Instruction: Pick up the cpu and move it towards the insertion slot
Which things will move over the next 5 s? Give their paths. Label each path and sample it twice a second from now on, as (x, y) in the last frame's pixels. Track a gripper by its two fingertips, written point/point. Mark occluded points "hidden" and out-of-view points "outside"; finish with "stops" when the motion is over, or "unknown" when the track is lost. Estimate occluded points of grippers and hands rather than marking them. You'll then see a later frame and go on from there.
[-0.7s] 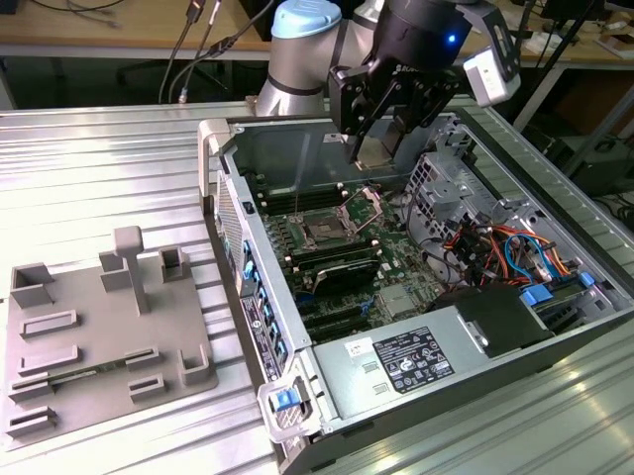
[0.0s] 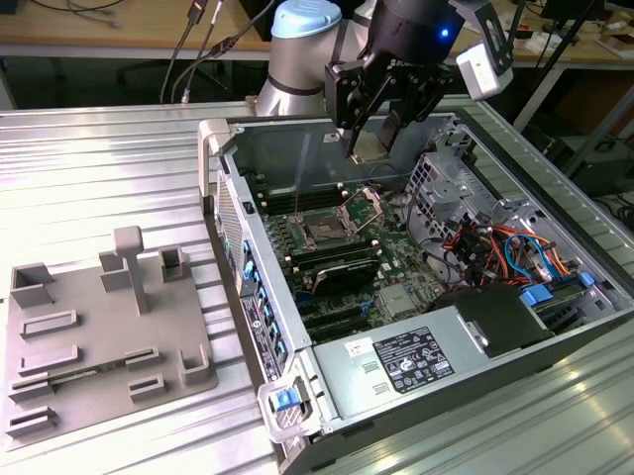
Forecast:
square silver CPU chip: (368, 147) (364, 143) (360, 137) (355, 130) (353, 126) (353, 122) (354, 119) (356, 116) (356, 112) (354, 109) (350, 106)
gripper: (378, 154)/(345, 159) (375, 150)/(342, 155) (371, 146)/(338, 150) (366, 139)/(333, 142) (364, 135)/(332, 139) (364, 131)/(332, 135) (364, 128)/(333, 131) (365, 124)/(334, 127) (366, 122)/(336, 125) (365, 120)/(334, 123) (361, 117)/(331, 119)

